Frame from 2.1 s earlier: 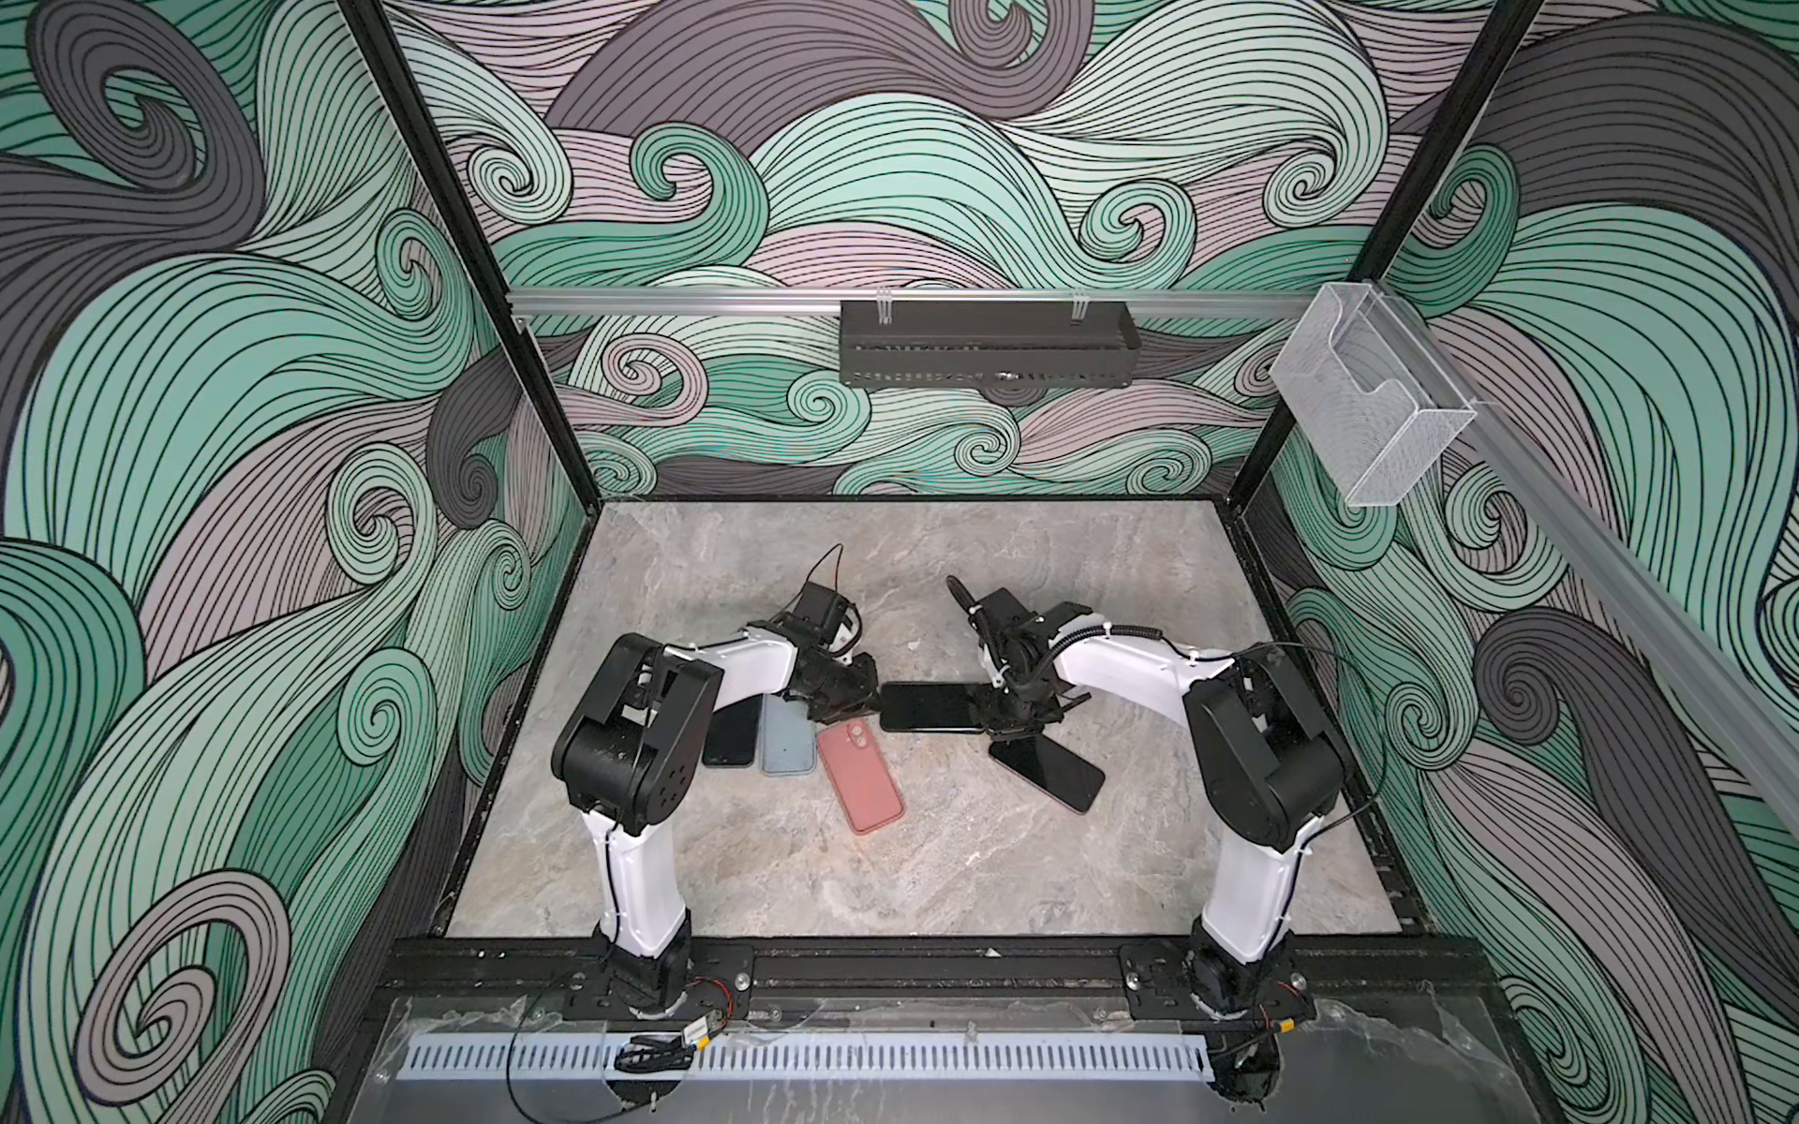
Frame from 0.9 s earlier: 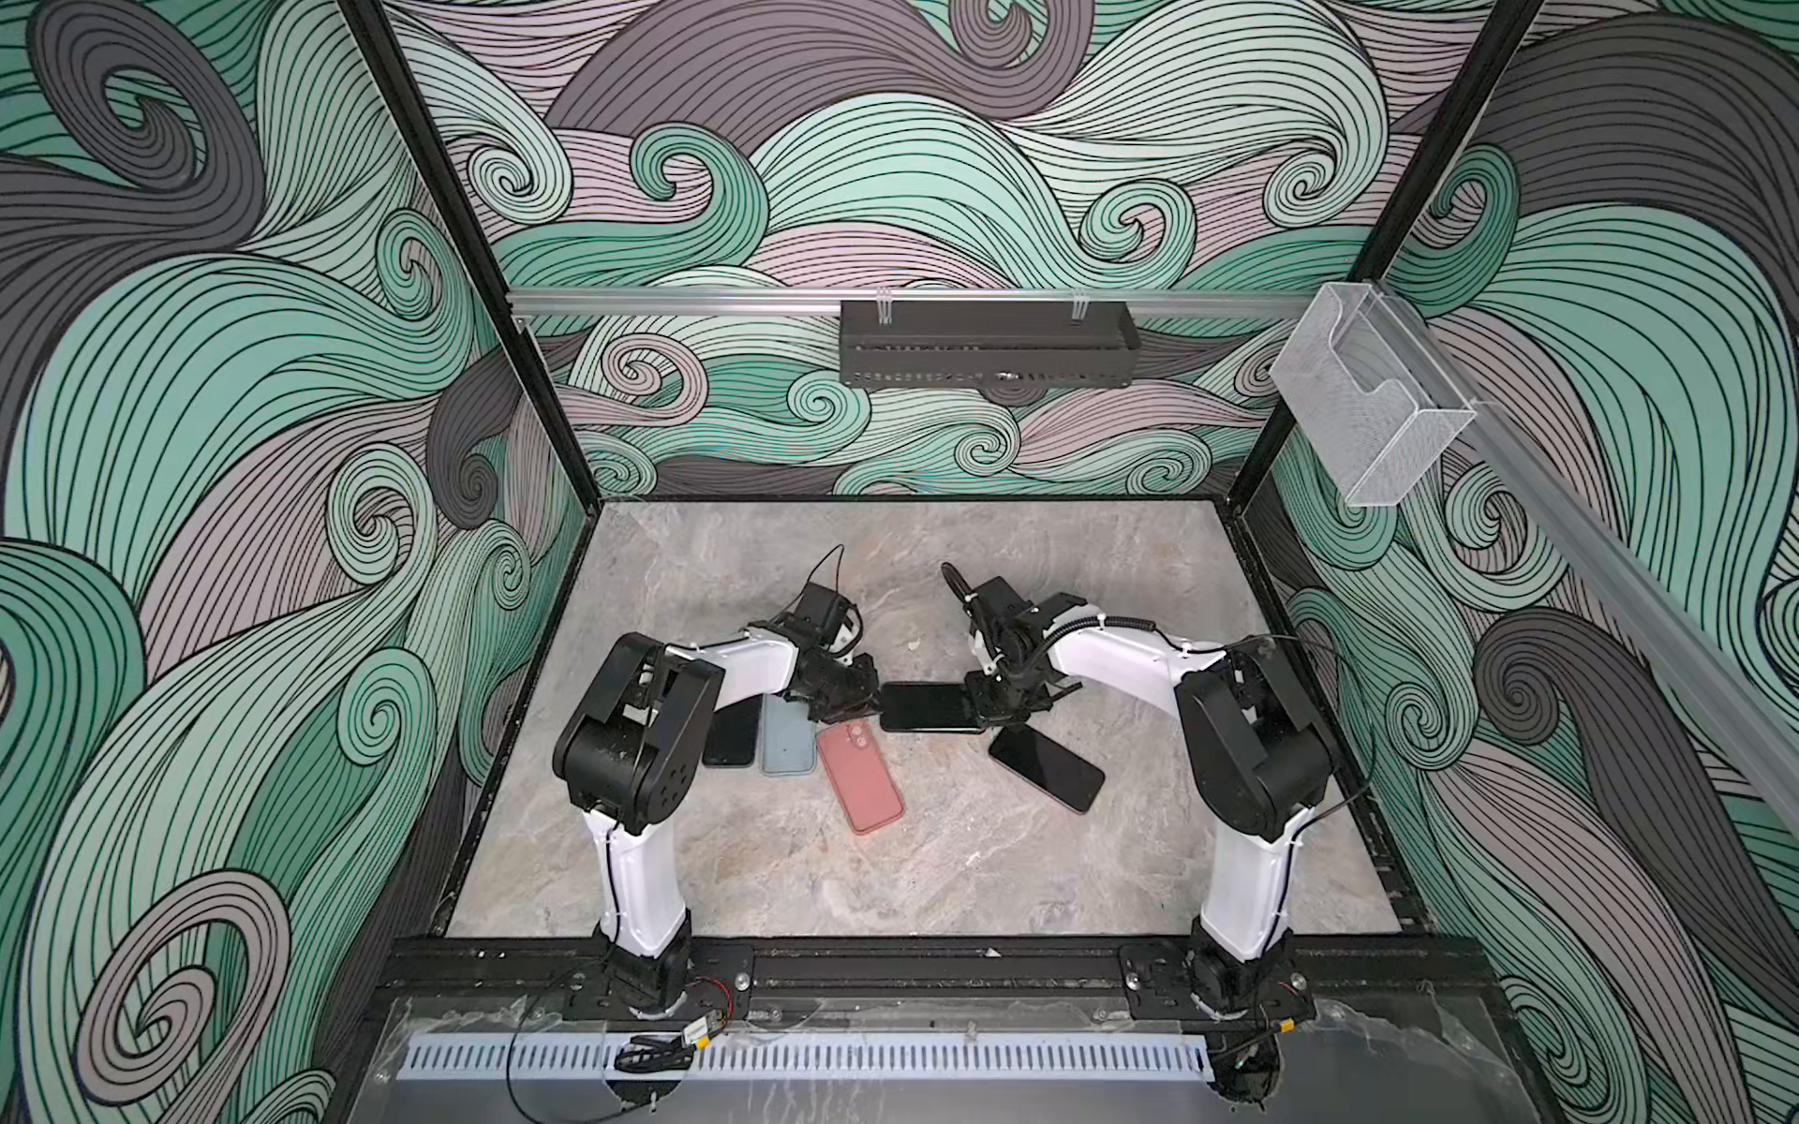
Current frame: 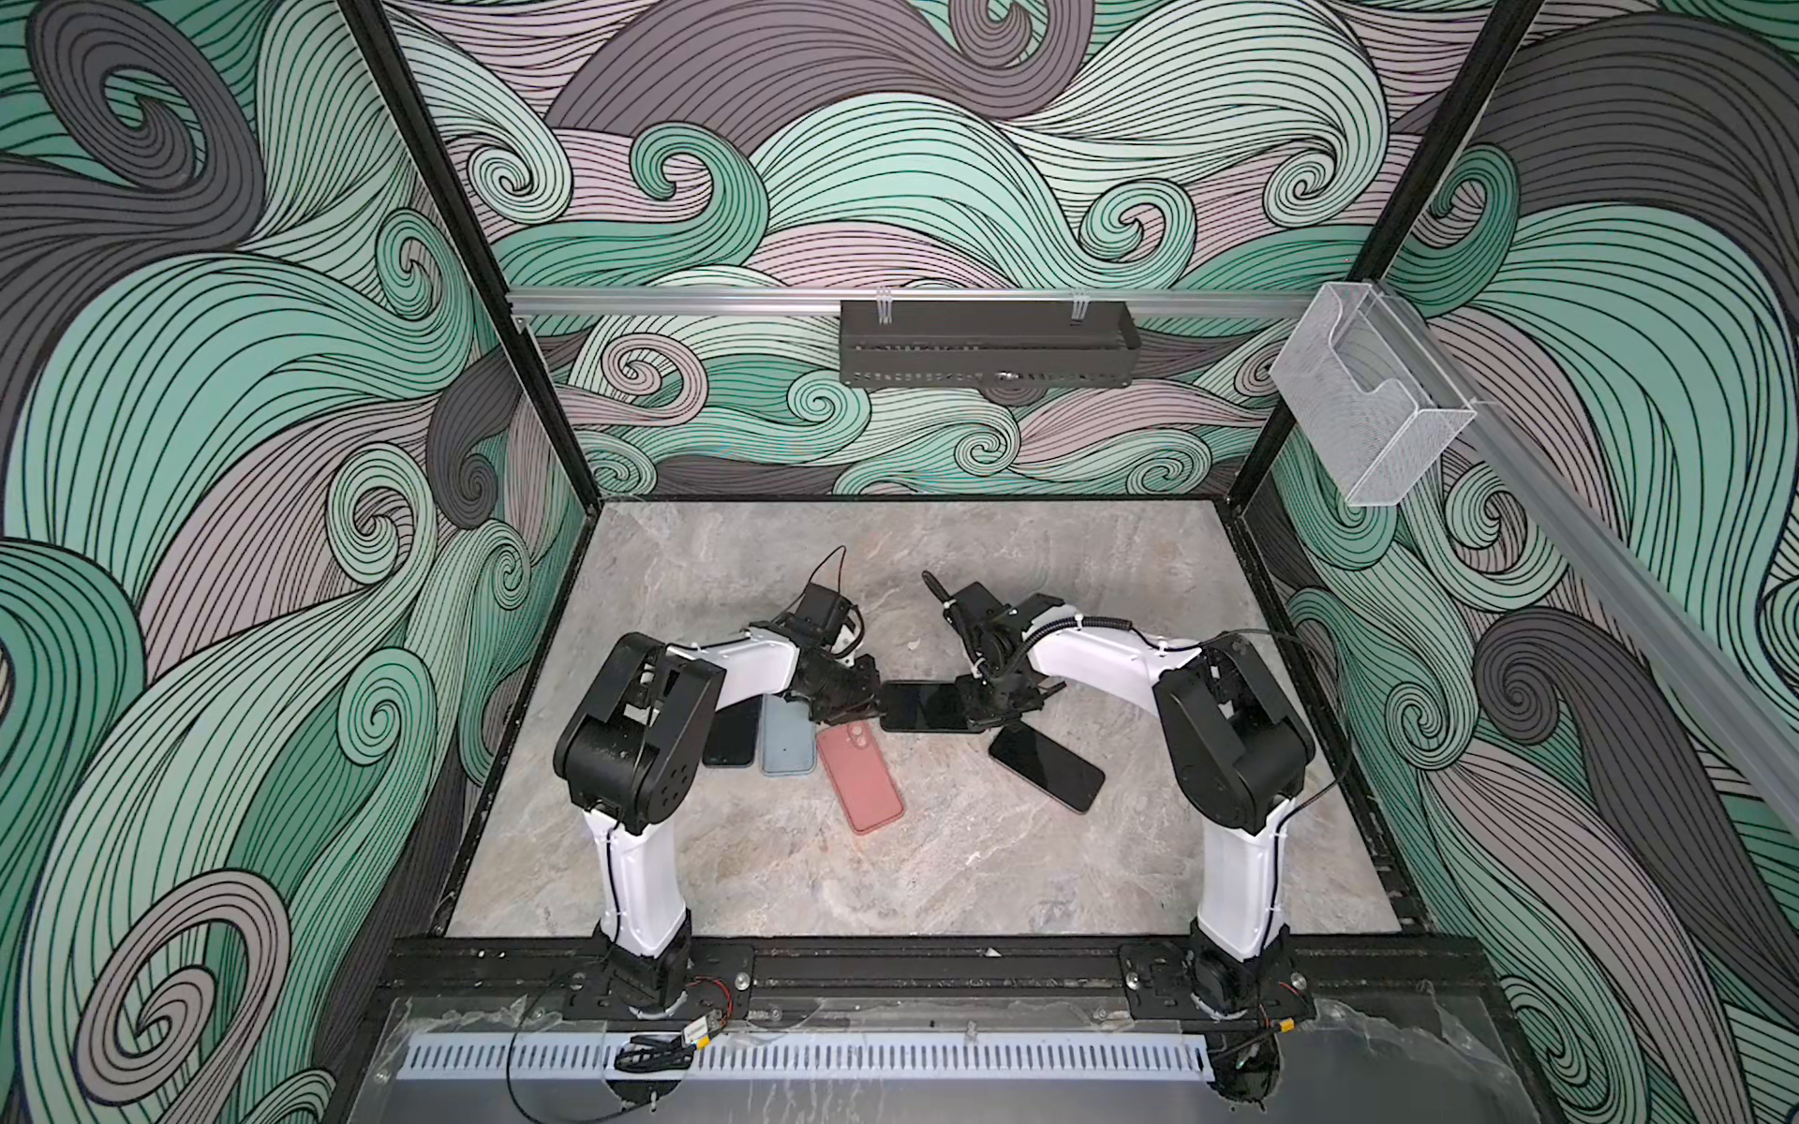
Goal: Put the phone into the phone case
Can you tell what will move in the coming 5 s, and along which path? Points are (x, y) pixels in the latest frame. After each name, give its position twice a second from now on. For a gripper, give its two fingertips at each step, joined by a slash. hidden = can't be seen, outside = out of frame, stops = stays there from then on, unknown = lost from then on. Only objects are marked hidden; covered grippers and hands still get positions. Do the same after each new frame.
robot's right gripper: (988, 729)/(991, 728) (986, 714)/(998, 712) (979, 691)/(989, 690) stops

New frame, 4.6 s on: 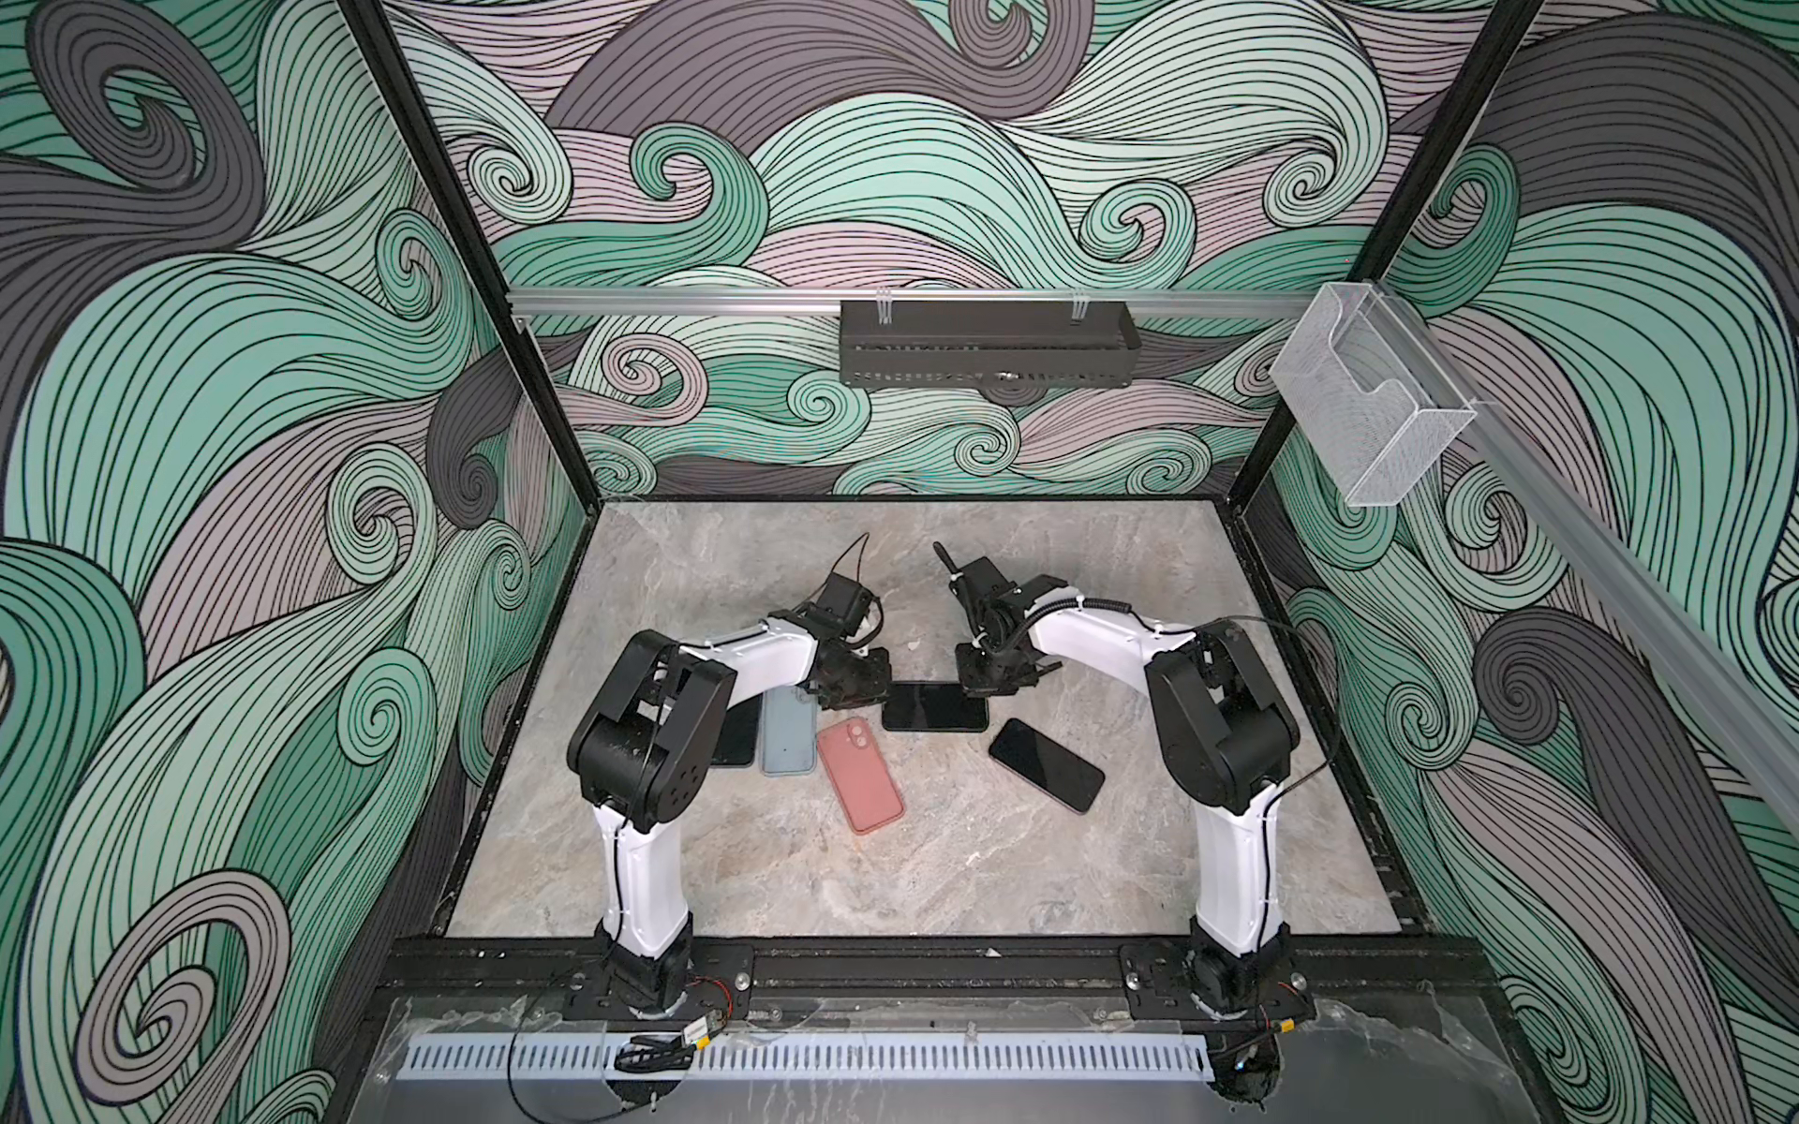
black phone: (936, 705) (934, 709) (933, 711) (933, 711) (933, 711) (933, 711) (933, 712) (933, 713) (931, 718) (953, 699) (1047, 652)
black phone case: (936, 708) (934, 710) (933, 711) (933, 711) (933, 711) (933, 711) (933, 712) (933, 713) (931, 718) (953, 699) (1047, 652)
robot's left gripper: (882, 699)/(888, 698) (881, 698)/(887, 697) (880, 697)/(886, 696) (862, 701)/(877, 698) (865, 717)/(879, 715) (870, 716)/(881, 714) (803, 665)/(838, 657) (733, 718)/(782, 703) stops
robot's right gripper: (980, 701)/(987, 700) (980, 689)/(985, 689) (981, 674)/(988, 673) (984, 683)/(1010, 678) (973, 738)/(1002, 736) (956, 720)/(986, 720) (950, 724)/(990, 678) (930, 739)/(951, 685) (929, 741)/(942, 697) (936, 725)/(956, 688) (1037, 650)/(1075, 629)

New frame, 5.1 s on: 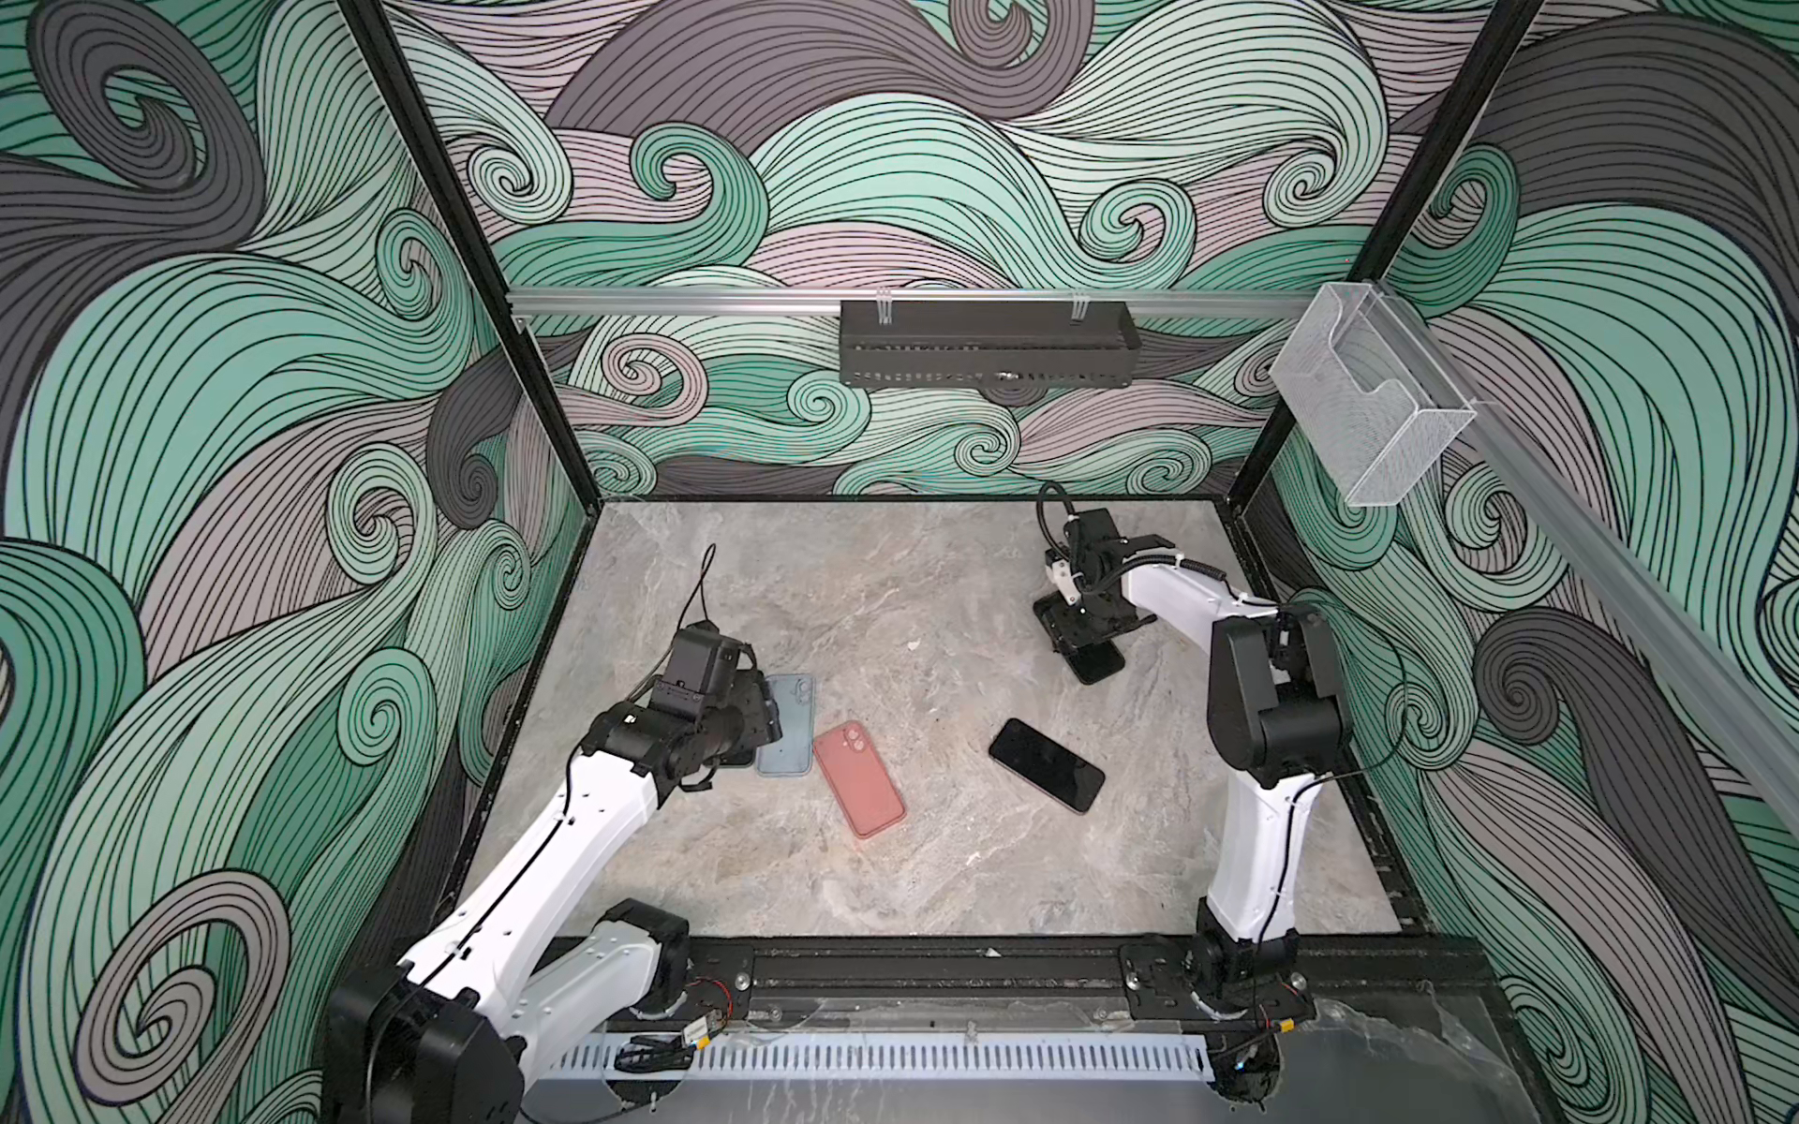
black phone: (1077, 638) (1098, 646) (1119, 655) (1119, 655) hidden hidden hidden hidden hidden hidden hidden
black phone case: (1077, 638) (1098, 646) (1119, 655) (1119, 655) hidden hidden hidden hidden hidden hidden hidden
pink phone case: (860, 778) (860, 778) (860, 778) (860, 778) (860, 778) (860, 778) (877, 757) (897, 733) (902, 715) (908, 696) (914, 677)
robot's left gripper: (724, 724)/(774, 709) (737, 731)/(785, 719) (761, 705)/(803, 700) (803, 690)/(834, 698) (822, 724)/(842, 734) (827, 731)/(839, 737) (835, 737)/(839, 738) (844, 730)/(845, 730) (858, 689)/(859, 689) (862, 676)/(863, 676) (850, 675)/(874, 673)
robot's right gripper: (1060, 647)/(1100, 630) (1095, 657)/(1138, 647) (1091, 639)/(1142, 627) (1035, 685)/(1080, 669) (1046, 715)/(1093, 700) (1045, 722)/(1092, 709) (1047, 723)/(1094, 711) (1047, 725)/(1094, 712) (1053, 743)/(1103, 731) (1054, 755)/(1105, 744) (1040, 753)/(1093, 740)

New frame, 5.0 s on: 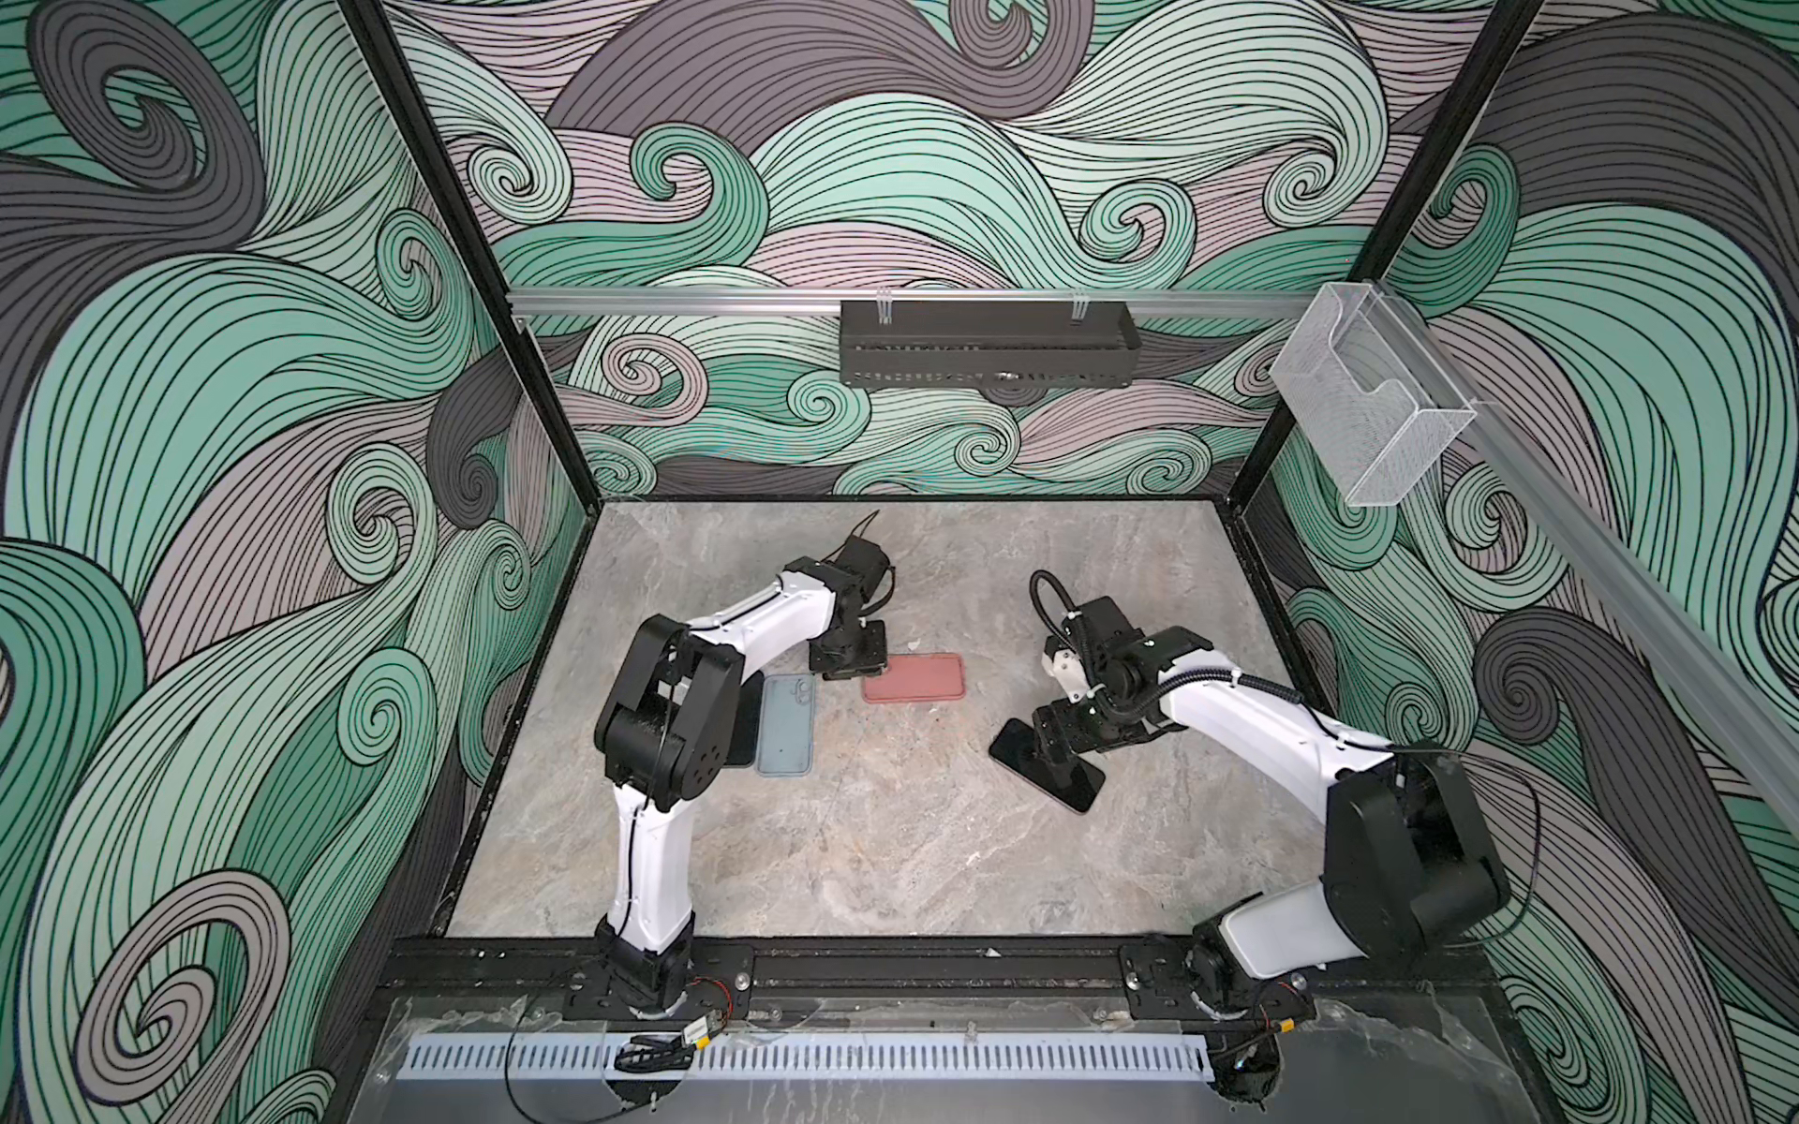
black phone: (1046, 764) (1043, 769) (1039, 773) (1037, 775) (1037, 773) (1028, 753) (1017, 729) (1006, 721) stops
robot's left gripper: (850, 675)/(874, 673) (816, 673)/(845, 671) (791, 686)/(823, 683) (787, 701)/(819, 698) (796, 714)/(827, 712) (818, 710)/(847, 709) (849, 706)/(878, 706) (894, 684)/(920, 684) (925, 692)/(948, 690) (953, 699)/(969, 697) (961, 693)/(964, 693)
robot's right gripper: (1040, 753)/(1093, 740) (1029, 768)/(1081, 751) (1015, 781)/(1063, 759) (1015, 788)/(1059, 765) (1013, 780)/(1058, 764) (1004, 747)/(1049, 735) (994, 728)/(1037, 714) (982, 727)/(1021, 701) (975, 737)/(1010, 704) stops

